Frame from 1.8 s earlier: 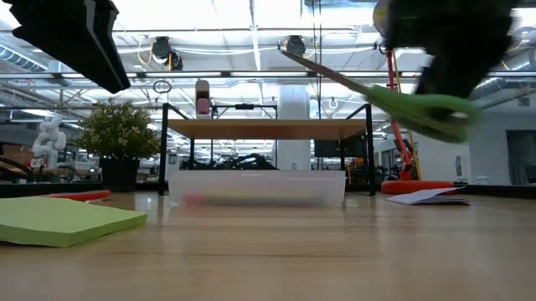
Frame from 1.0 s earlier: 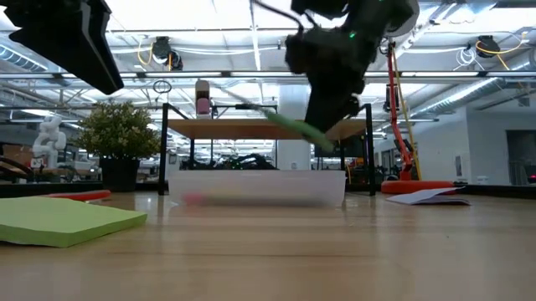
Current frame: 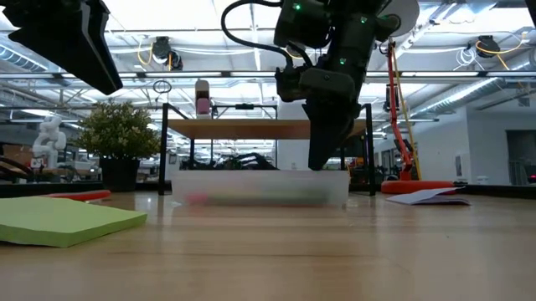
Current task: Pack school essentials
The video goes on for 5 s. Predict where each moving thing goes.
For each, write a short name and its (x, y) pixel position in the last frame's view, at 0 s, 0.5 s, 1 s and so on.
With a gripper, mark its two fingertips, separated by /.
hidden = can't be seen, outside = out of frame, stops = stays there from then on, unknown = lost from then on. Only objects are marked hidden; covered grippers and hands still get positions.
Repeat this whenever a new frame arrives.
red-handled scissors: (57, 198) (57, 198) (57, 198) (58, 198) (59, 199) (60, 199) (64, 198) (65, 199) (65, 199) (69, 184) (88, 195)
robot's left gripper: (120, 89)/(114, 93) (114, 92)/(106, 96) (83, 108)/(84, 112) (79, 139)/(96, 146) (60, 173)/(83, 185) (66, 186)/(90, 196) (73, 199)/(85, 204) (75, 198)/(92, 205) (86, 201)/(93, 204) (91, 183)/(98, 185) (133, 151)/(139, 148)
robot's right gripper: (318, 165)/(321, 166) (311, 124)/(312, 128) (383, 82)/(373, 87) (414, 71)/(402, 78) (415, 70)/(402, 77) (414, 70)/(401, 76) (414, 70)/(401, 76) (414, 69)/(401, 76) (414, 69)/(401, 76) (414, 69)/(401, 76) (416, 80)/(403, 86)

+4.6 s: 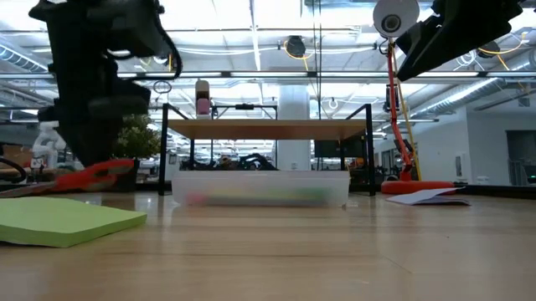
red-handled scissors: (70, 181) (92, 198) (92, 198) (92, 198) (89, 199) (107, 197) (124, 161) (189, 82) (260, 15) (276, 0) (276, 4)
robot's left gripper: (96, 175)/(103, 177) (134, 149)/(140, 147) (111, 156)/(108, 155) (135, 168)/(127, 172) (133, 200)/(131, 204) (130, 207)/(130, 208) (149, 159)/(149, 159) (218, 65)/(218, 64) outside outside outside
robot's right gripper: (414, 69)/(401, 76) (418, 84)/(405, 90) (411, 73)/(398, 80) (409, 70)/(396, 78) (410, 72)/(398, 80) (411, 73)/(398, 80) (396, 60)/(386, 68) (373, 59)/(368, 66) (310, 15)/(305, 30) (276, 5)/(274, 31) (268, 9)/(269, 15)

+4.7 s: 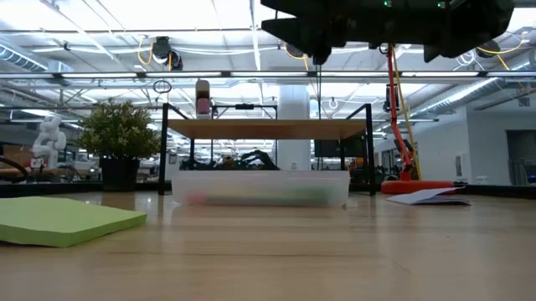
red-handled scissors: (278, 0) (274, 6) (270, 13) (264, 65) (269, 93) (260, 109) (257, 111) (252, 125) (244, 152) (244, 167) (243, 174)
robot's left gripper: outside outside outside (183, 29)/(179, 18) (182, 39)/(180, 32) (213, 44)/(215, 40) (240, 75)/(241, 76) (243, 98)/(242, 99) (240, 119)/(239, 121) (232, 130)/(225, 142) (229, 136)/(225, 141)
robot's right gripper: (268, 7)/(268, 29) (268, 14)/(268, 16) (275, 43)/(275, 44) (292, 106)/(292, 106) (306, 135)/(306, 135) (298, 137)/(298, 137) (296, 143)/(296, 143) (301, 129)/(302, 128) (338, 78)/(336, 89) (346, 94)/(344, 102) (347, 92)/(343, 101)

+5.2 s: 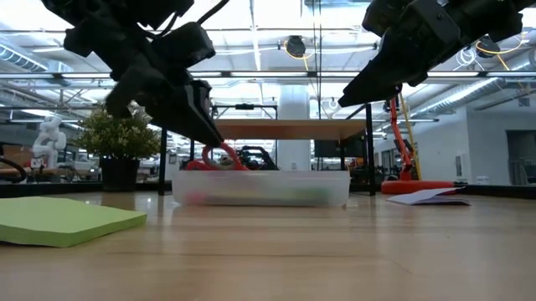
red-handled scissors: (242, 174) (246, 176) (248, 177) (248, 177) (248, 177) (248, 179) (243, 186) (240, 190) stops
robot's left gripper: (223, 143)/(220, 144) (221, 144)/(221, 144) (222, 146)/(221, 145) (230, 127)/(235, 115) (221, 163)/(233, 155) (224, 177)/(238, 171) (230, 183)/(234, 182) (234, 180)/(234, 180) (222, 176)/(223, 176) (221, 176)/(221, 176) (220, 185)/(220, 184)
robot's right gripper: (347, 92)/(343, 101) (347, 93)/(344, 101) (348, 93)/(344, 101) (348, 92)/(344, 101) (351, 93)/(346, 102) (353, 94)/(347, 103) (353, 94)/(347, 102) (353, 94)/(347, 102) (354, 97)/(348, 106) stops

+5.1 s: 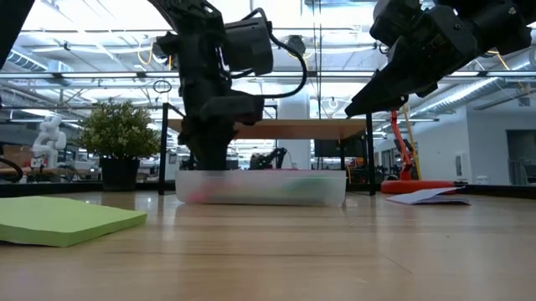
robot's left gripper: (221, 186)/(221, 186) (222, 182)/(222, 182) (210, 115)/(210, 115) (55, 57)/(48, 53) outside outside outside outside outside outside outside
robot's right gripper: (355, 101)/(350, 110) (356, 101)/(350, 110) (360, 101)/(352, 111) (371, 107)/(361, 118) (377, 103)/(366, 116) (377, 104)/(365, 115) (377, 104)/(365, 115) (375, 100)/(363, 112) (375, 100)/(363, 112) (372, 96)/(361, 109) (343, 70)/(340, 85)

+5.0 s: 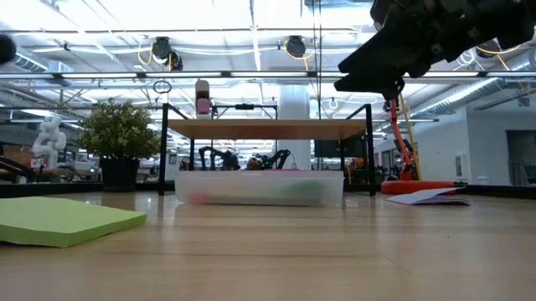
blue-handled scissors: hidden (77, 43) (197, 88) (261, 96) (270, 91) (273, 95) (277, 118) (282, 96) (321, 16) (315, 0) (314, 0)
robot's left gripper: outside (37, 80)/(3, 74) (188, 114)/(180, 115) (233, 111)/(229, 112) (240, 105)/(237, 109) (249, 102)/(247, 104) (247, 130)/(244, 134) (255, 108)/(254, 113) (296, 54)/(299, 52) outside outside
robot's right gripper: (343, 70)/(340, 85) (338, 67)/(333, 81) (371, 83)/(363, 87) (369, 66)/(363, 71) (339, 32)/(339, 45) (327, 52)/(329, 64) (335, 65)/(337, 75) (331, 50)/(333, 62) outside outside outside

